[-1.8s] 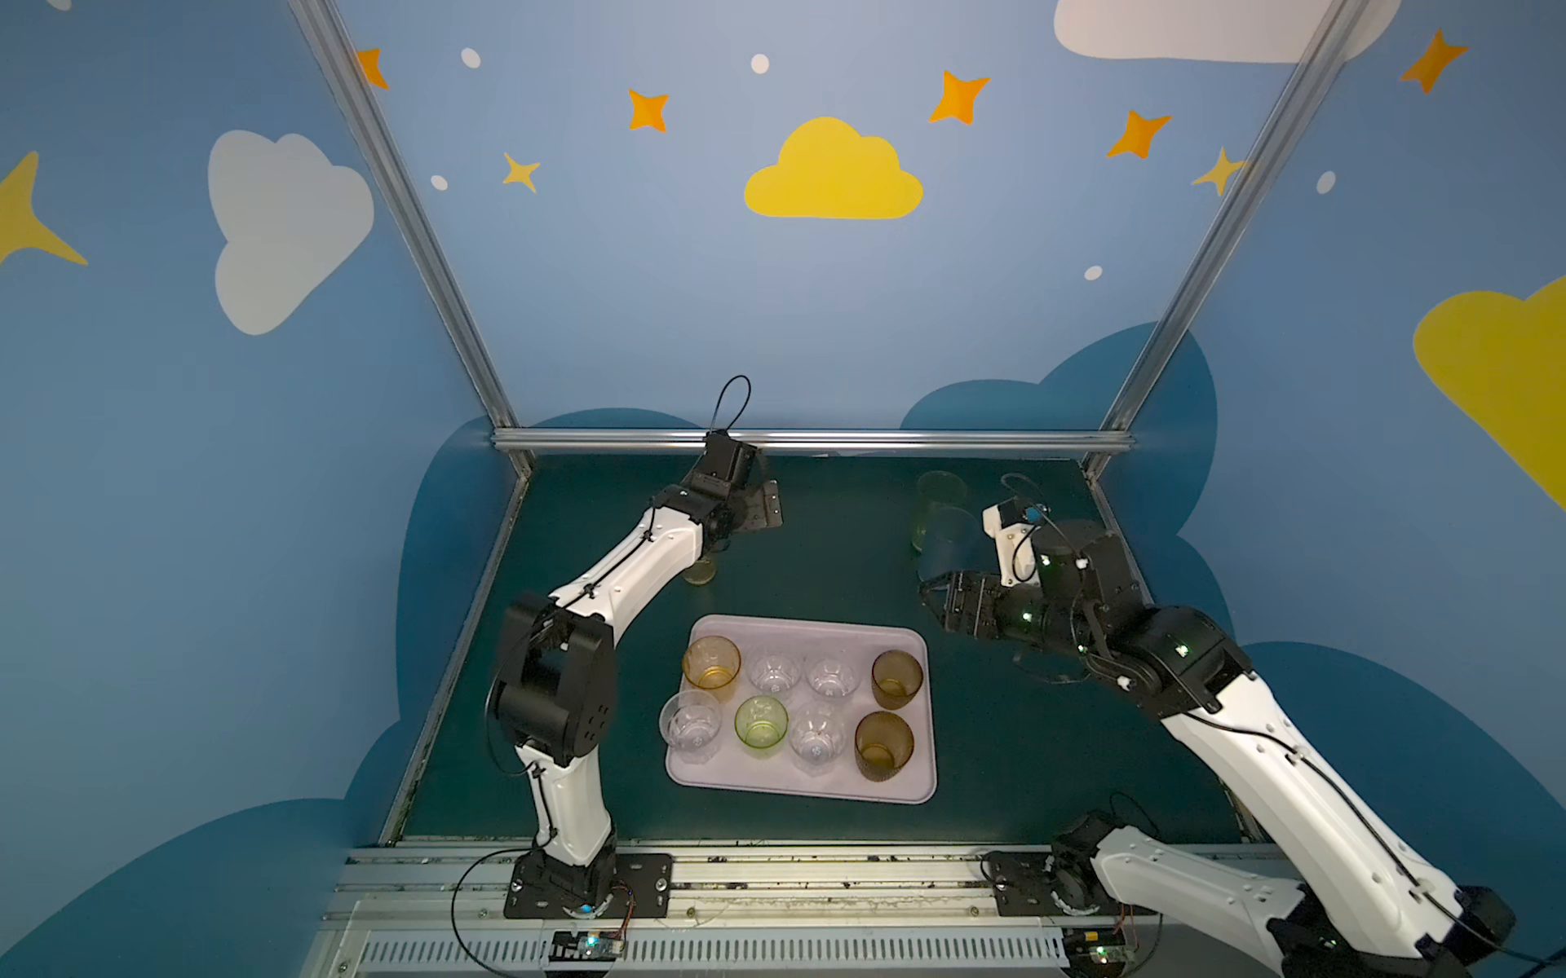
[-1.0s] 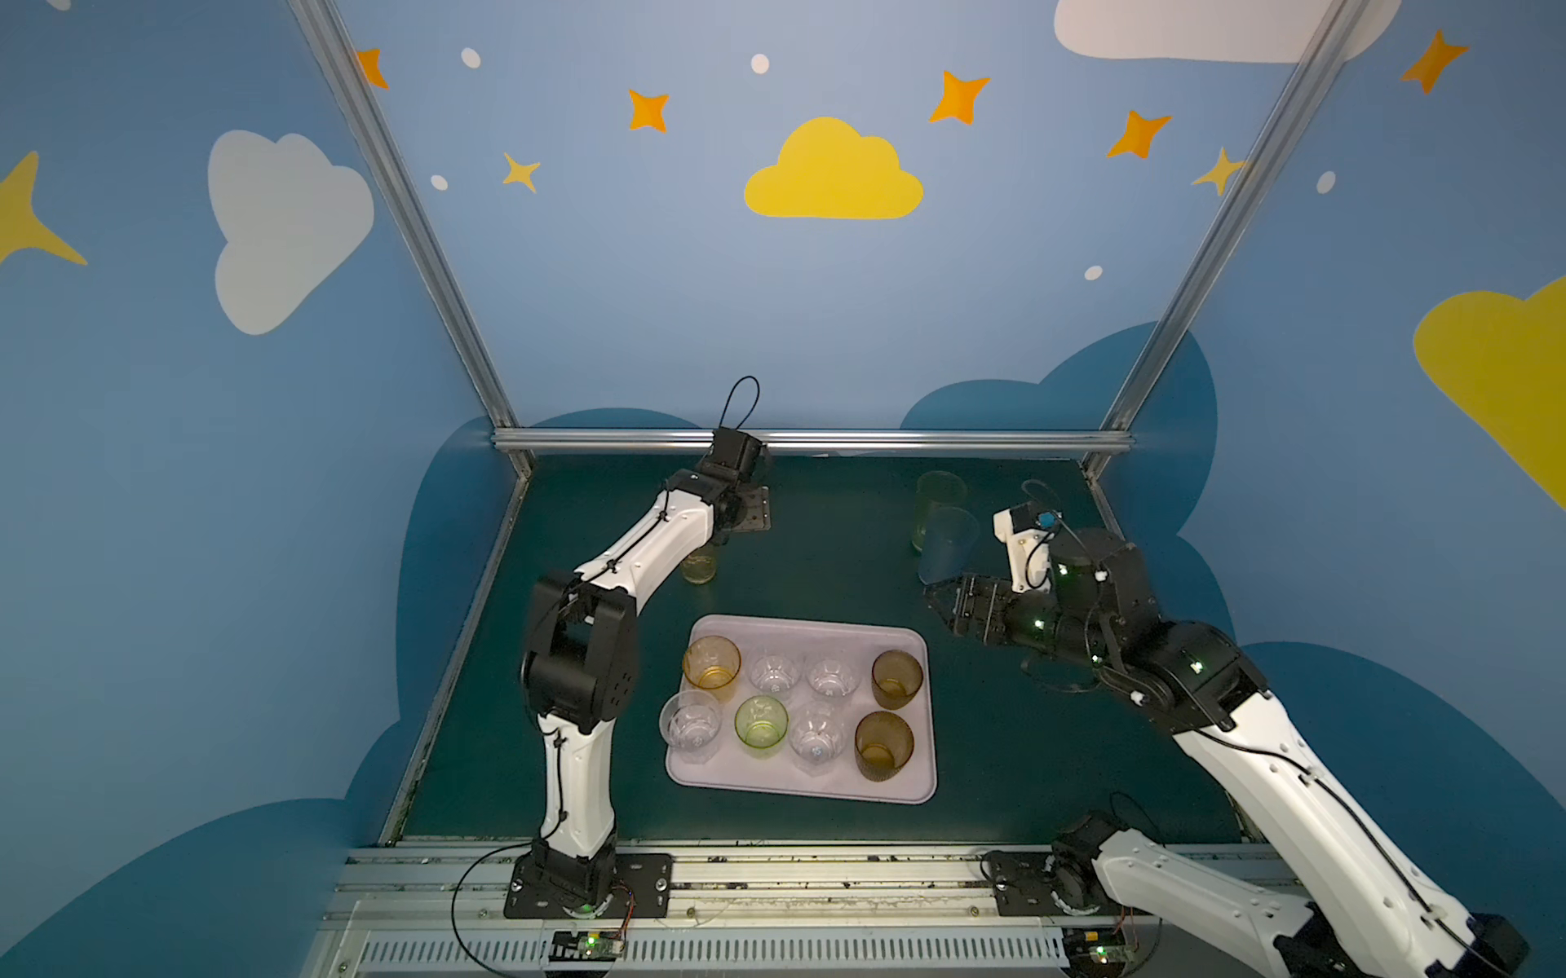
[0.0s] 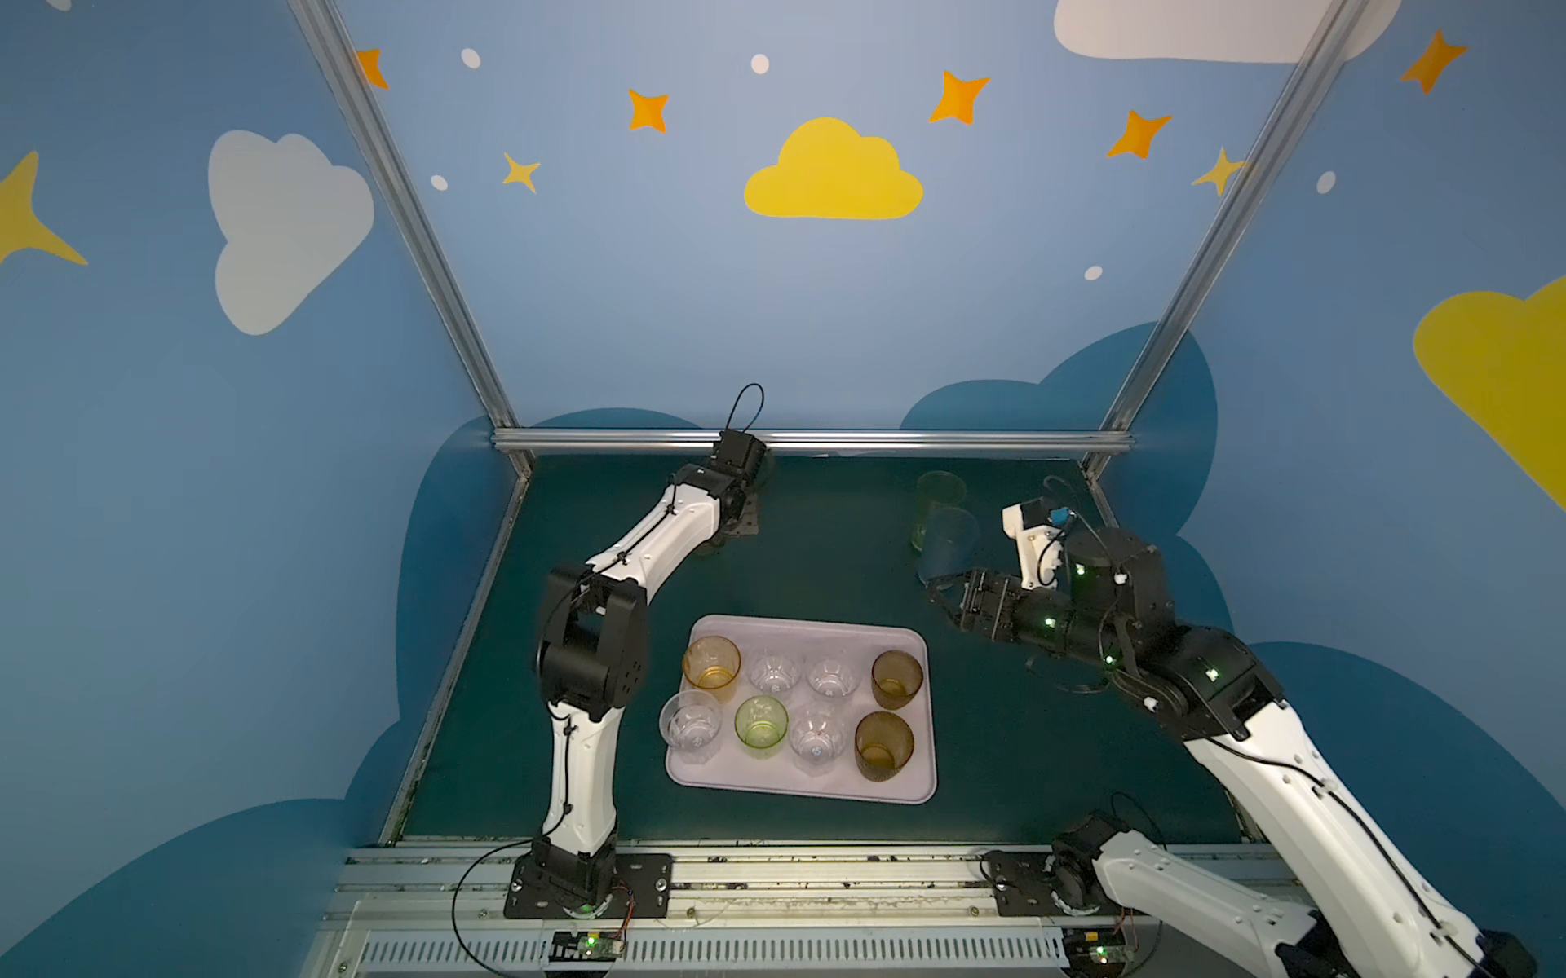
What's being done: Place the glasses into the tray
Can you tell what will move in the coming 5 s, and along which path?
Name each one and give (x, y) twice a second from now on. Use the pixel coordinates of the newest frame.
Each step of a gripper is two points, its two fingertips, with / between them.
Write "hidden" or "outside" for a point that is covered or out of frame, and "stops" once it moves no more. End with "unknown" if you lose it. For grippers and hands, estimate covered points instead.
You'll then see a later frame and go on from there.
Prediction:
tall amber glass: (702, 526) (702, 536) (701, 548) (702, 572) (700, 587) (700, 591) (700, 594) (704, 600) stops
robot's left gripper: (723, 520)/(725, 520) (724, 534)/(726, 533) (725, 546)/(727, 546) (735, 571)/(737, 571) (722, 582)/(724, 582) (720, 591)/(722, 591) (723, 592)/(725, 592) (730, 601)/(732, 601) stops
robot's right gripper: (928, 585)/(970, 592) (932, 588)/(971, 595) (930, 589)/(969, 595) (937, 600)/(976, 608) (936, 630)/(975, 640) (944, 646)/(981, 658) stops

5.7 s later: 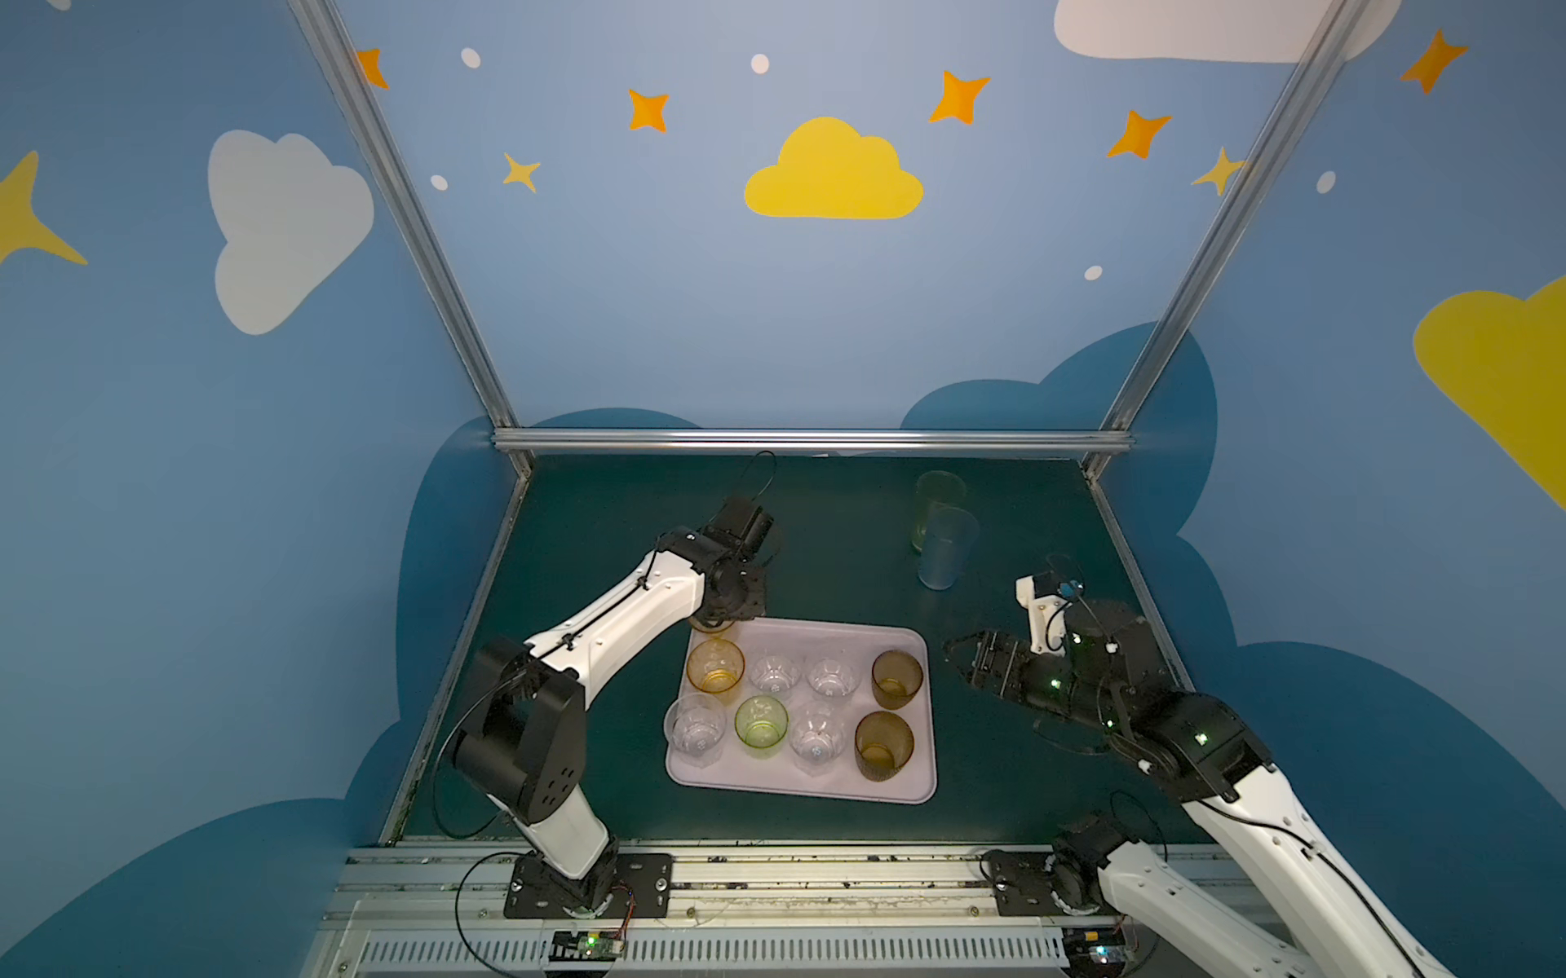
robot's left gripper: (732, 606)/(746, 605) (737, 603)/(740, 603) (737, 606)/(740, 606) (739, 613)/(741, 613) (740, 615)/(743, 615) (742, 617)/(747, 618) (738, 608)/(757, 609) (722, 593)/(765, 595) (701, 567)/(767, 567) (715, 605)/(773, 601) (689, 613)/(748, 610)
robot's right gripper: (943, 646)/(983, 660) (943, 646)/(984, 660) (944, 645)/(985, 659) (944, 644)/(985, 659) (943, 644)/(984, 659) (942, 644)/(983, 659) (943, 645)/(984, 660) (942, 641)/(983, 656) (942, 632)/(985, 649) (960, 581)/(1009, 602) (993, 536)/(1028, 556)

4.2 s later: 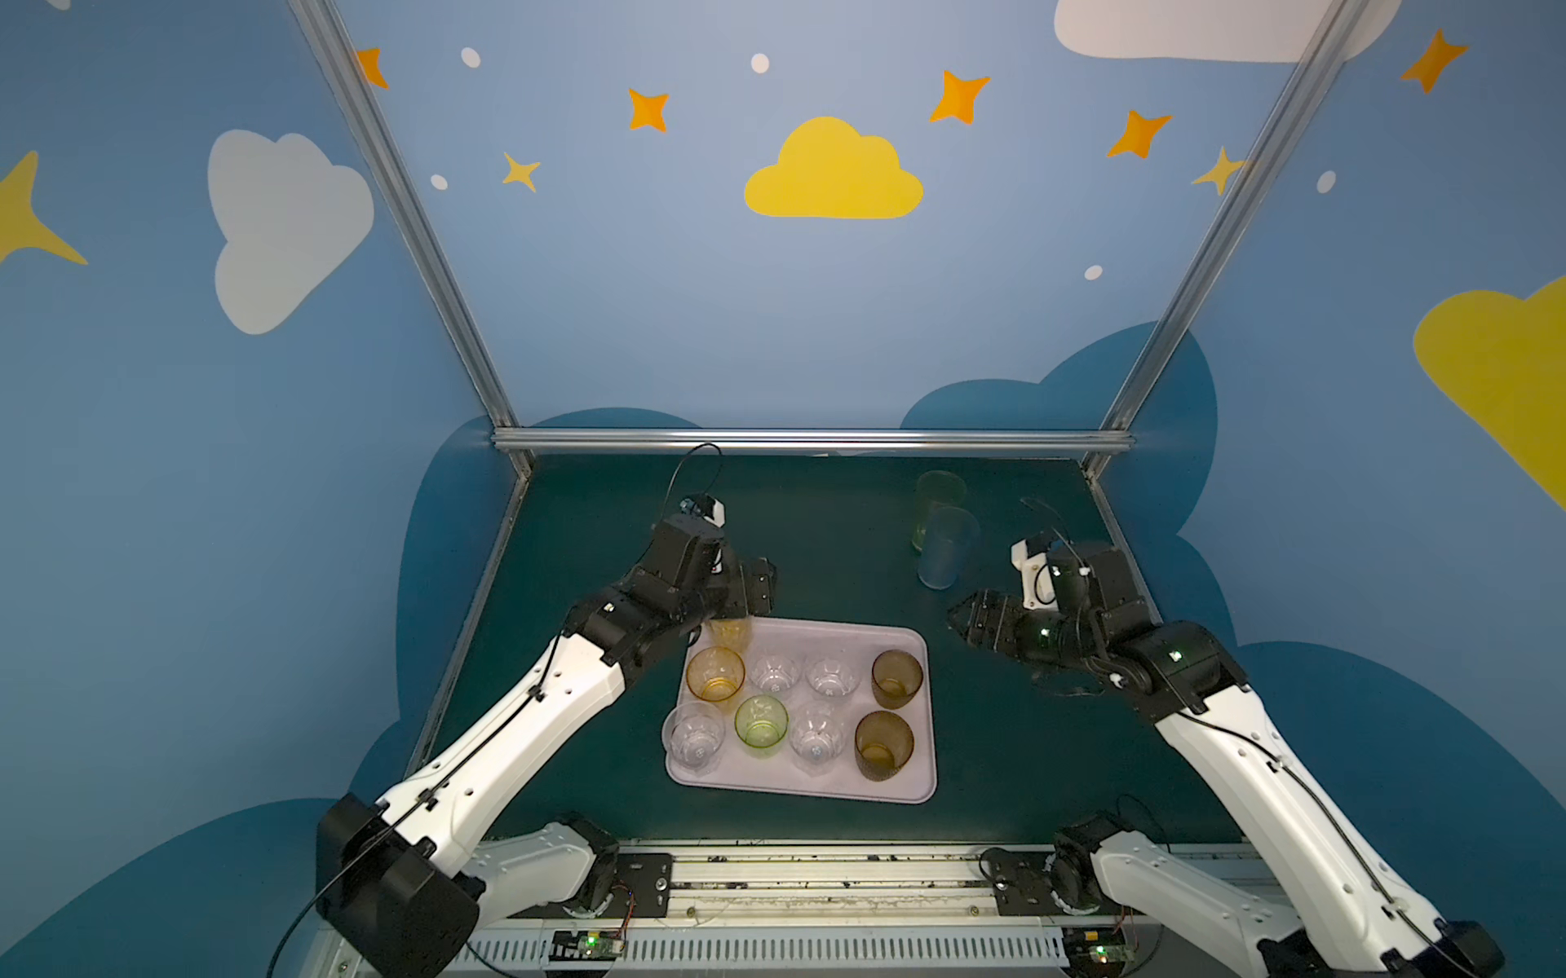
tall blue glass: (947, 548) (947, 548) (947, 548) (947, 548) (940, 545) (927, 548) (913, 546) (908, 547) (893, 568) (866, 592) (840, 593)
robot's left gripper: (711, 577)/(774, 573) (702, 606)/(760, 604) (689, 618)/(747, 615) (680, 617)/(740, 613) (679, 620)/(739, 616) (680, 622)/(740, 618) (681, 624)/(741, 621) (687, 627)/(744, 622) stops
robot's right gripper: (947, 616)/(993, 633) (979, 556)/(1027, 580) (986, 529)/(1008, 543) (970, 534)/(983, 543) (963, 539)/(969, 543) (956, 550)/(958, 551) (944, 546)/(946, 547) (940, 542)/(942, 543) (927, 568)/(929, 569) (894, 591)/(897, 591) (867, 584)/(870, 584)

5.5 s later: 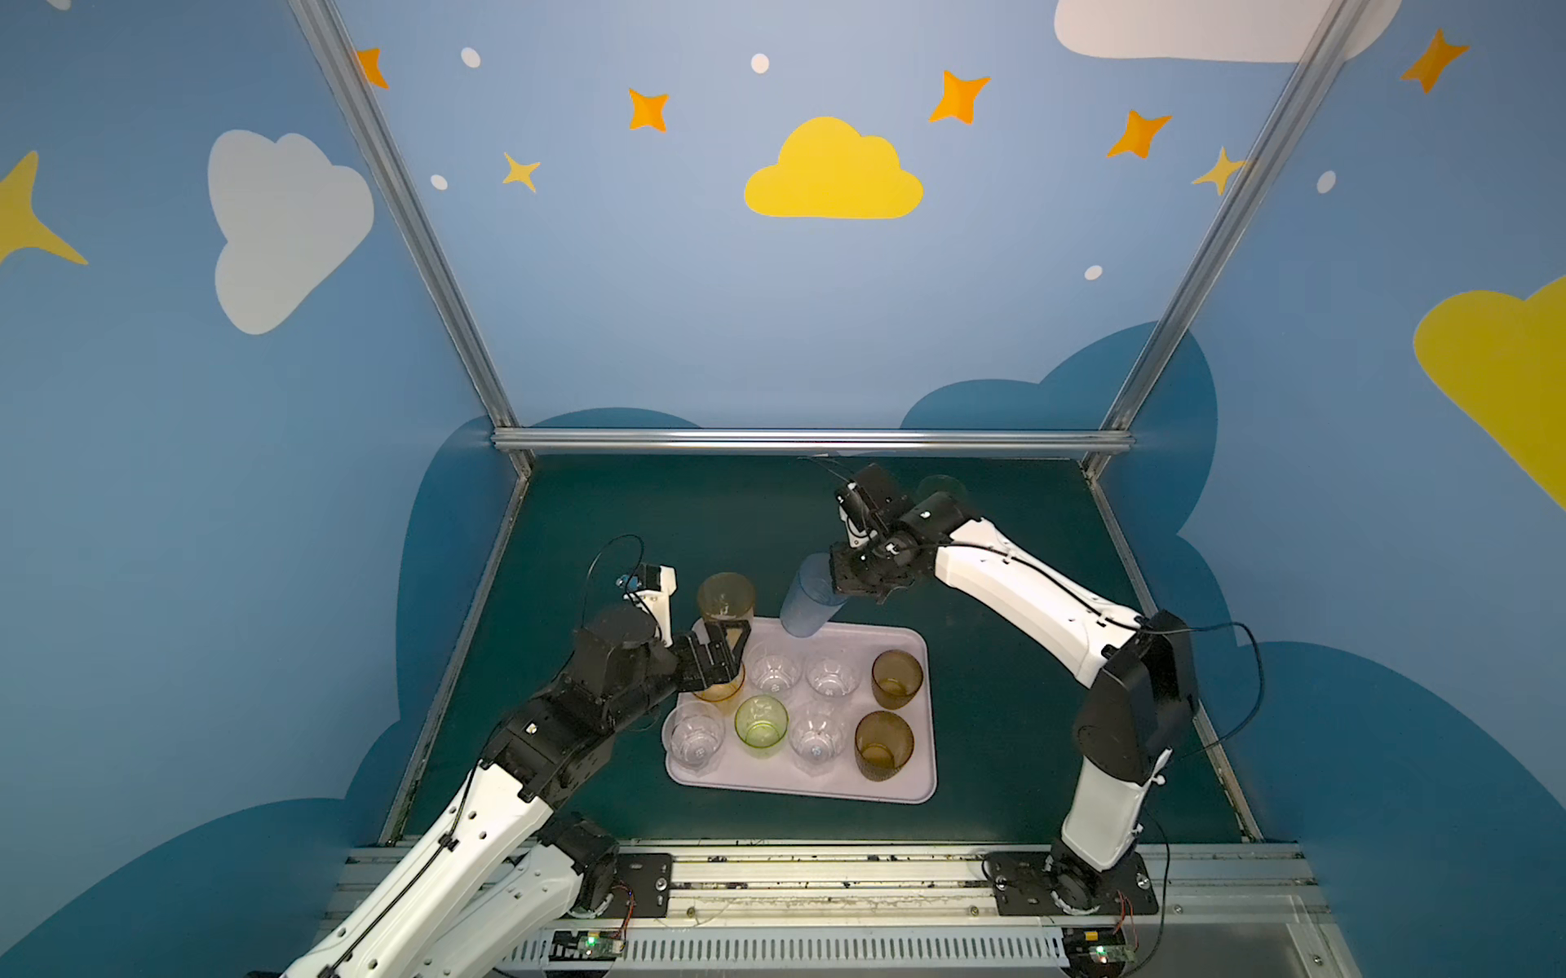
robot's left gripper: (691, 635)/(747, 628) (690, 637)/(746, 630) (688, 637)/(745, 629) (686, 636)/(743, 628) (686, 636)/(743, 628) (686, 636)/(743, 629) (689, 637)/(746, 630) (733, 640)/(784, 635) (783, 620)/(834, 617) (795, 609)/(845, 607) (798, 608)/(850, 606)
robot's right gripper: (840, 584)/(842, 584) (831, 598)/(833, 598) (828, 610)/(831, 609) (827, 611)/(829, 611) (823, 613)/(831, 612) (808, 612)/(846, 606) (819, 585)/(874, 581) (905, 565)/(955, 579) (926, 508)/(965, 529) (962, 496)/(983, 508) (958, 492)/(971, 499)

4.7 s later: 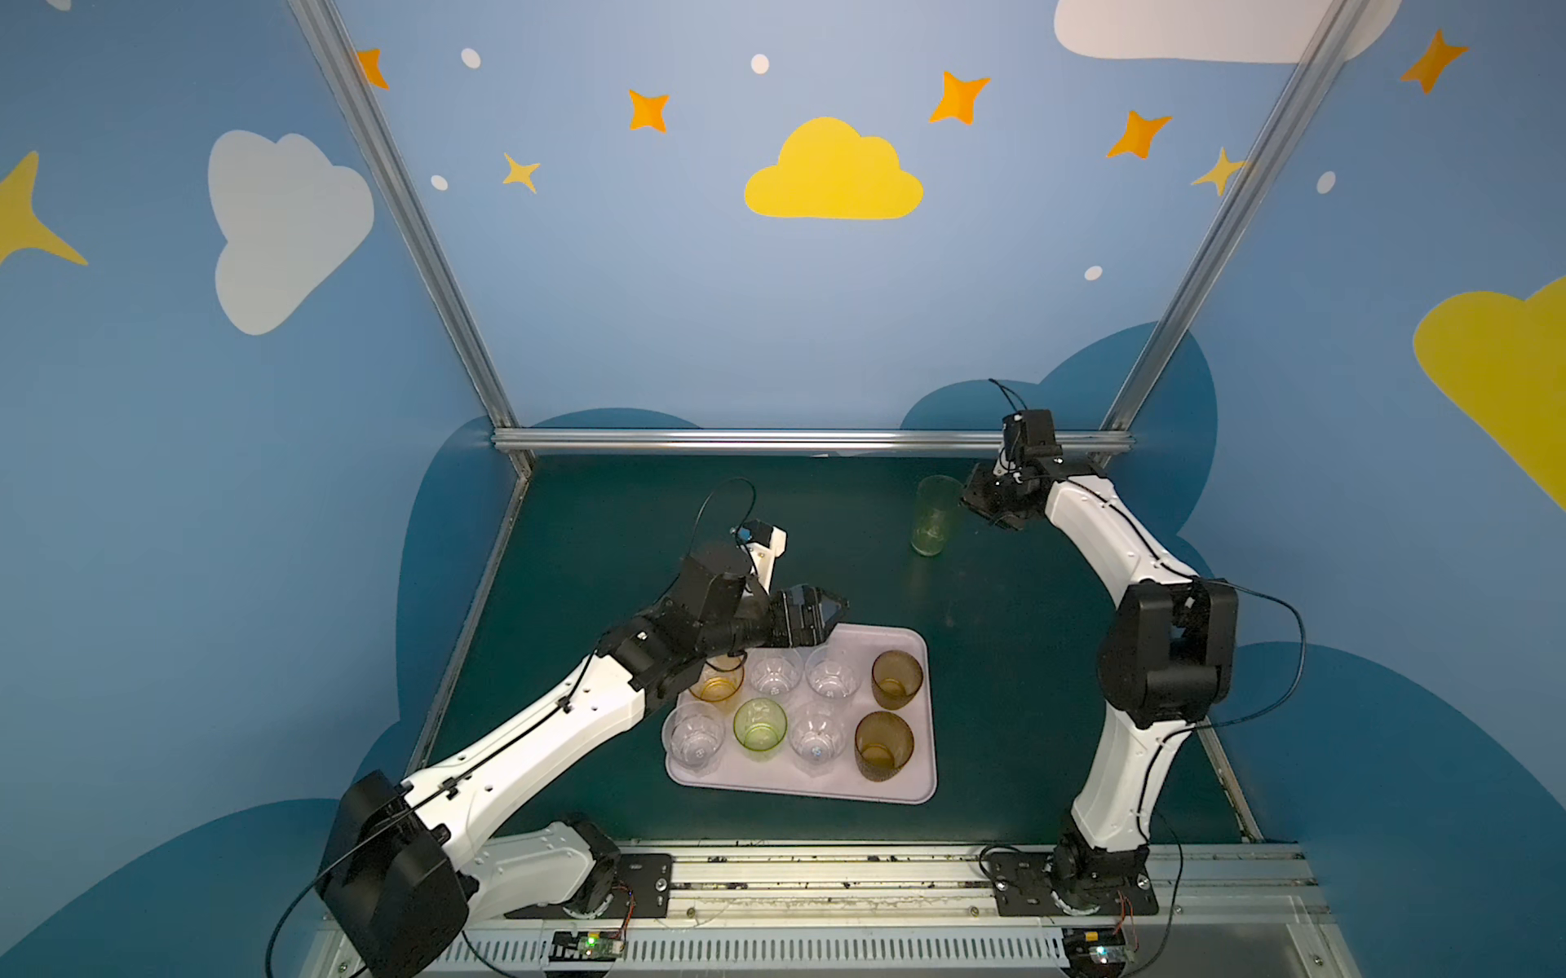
tall green glass: (935, 513) (935, 513) (927, 513) (927, 516) (932, 504) (913, 554) (893, 604) (883, 611) (874, 619) stops
robot's left gripper: (795, 608)/(846, 606) (798, 609)/(849, 607) (797, 612)/(849, 611) (797, 612)/(849, 610) (782, 612)/(835, 612) (727, 626)/(785, 627) (712, 635)/(770, 635) stops
robot's right gripper: (957, 498)/(977, 508) (957, 499)/(967, 504) (960, 503)/(961, 504) (957, 505)/(959, 506) (965, 497)/(966, 498) (946, 550)/(948, 550) (929, 592)/(930, 593) (919, 605)/(921, 605) (901, 605)/(902, 605) (892, 605)/(899, 605) (878, 603)/(915, 606)

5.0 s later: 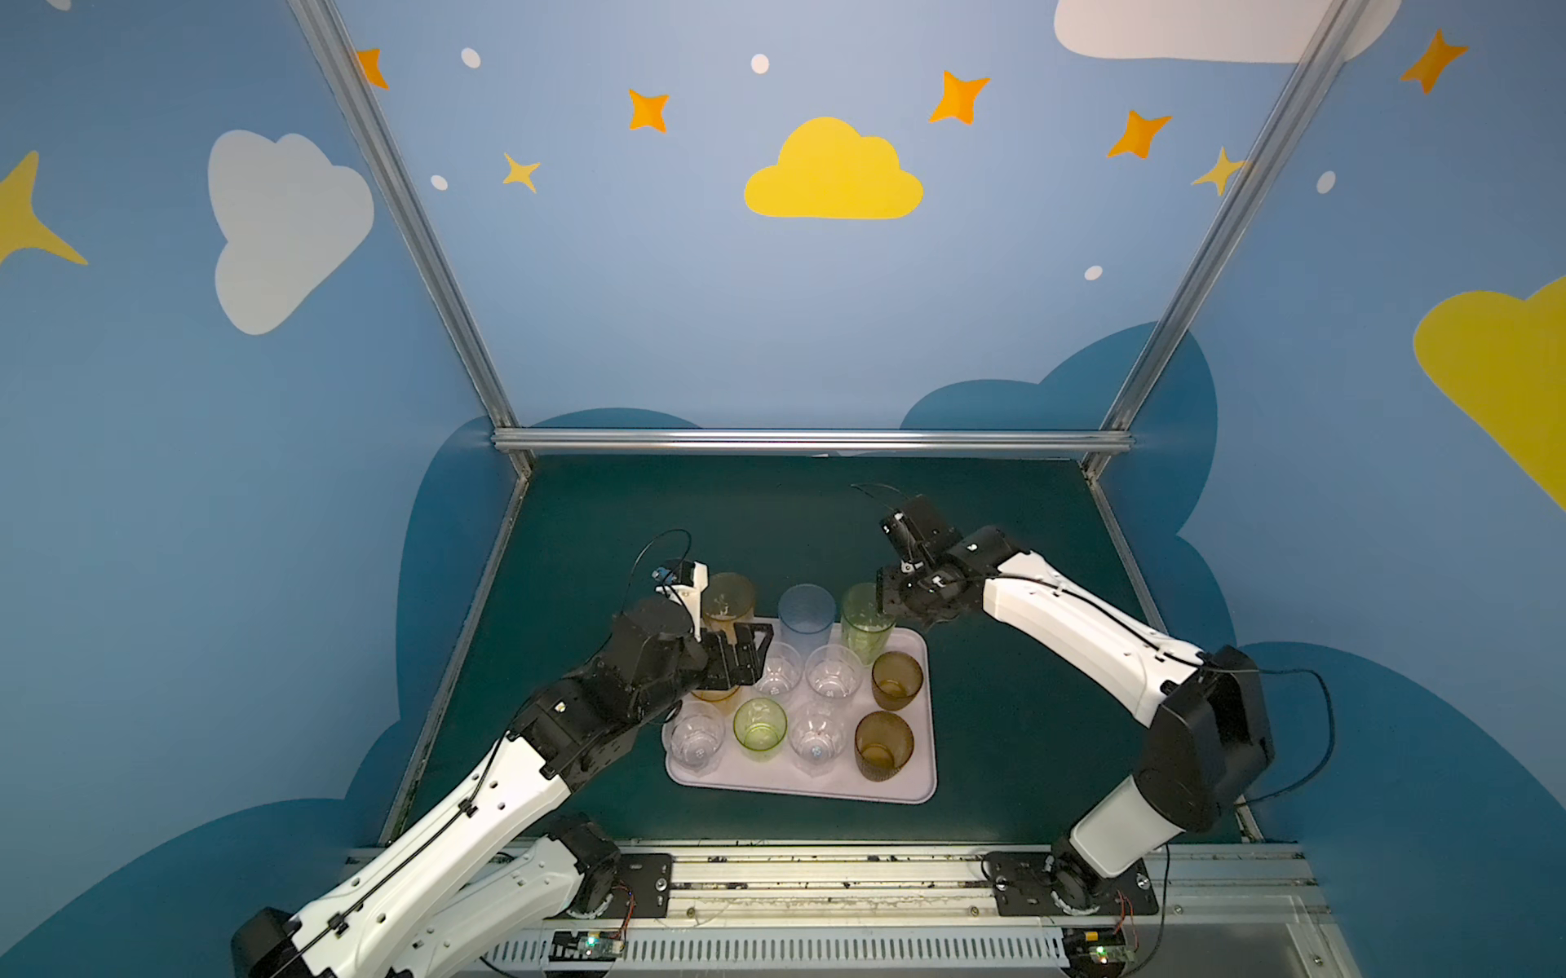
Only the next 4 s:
robot's left gripper: (710, 632)/(770, 631) (672, 603)/(736, 596) (583, 579)/(647, 555) (541, 618)/(599, 585) (550, 627)/(607, 598) (557, 616)/(614, 591) (584, 611)/(639, 596) (595, 600)/(650, 590) (597, 603)/(653, 594)
robot's right gripper: (878, 603)/(915, 606) (903, 565)/(959, 571) (1006, 564)/(1064, 582) (1059, 610)/(1116, 638) (1065, 611)/(1119, 642) (1049, 607)/(1103, 632) (1031, 587)/(1086, 604) (1003, 596)/(1056, 602) (1003, 593)/(1057, 599)

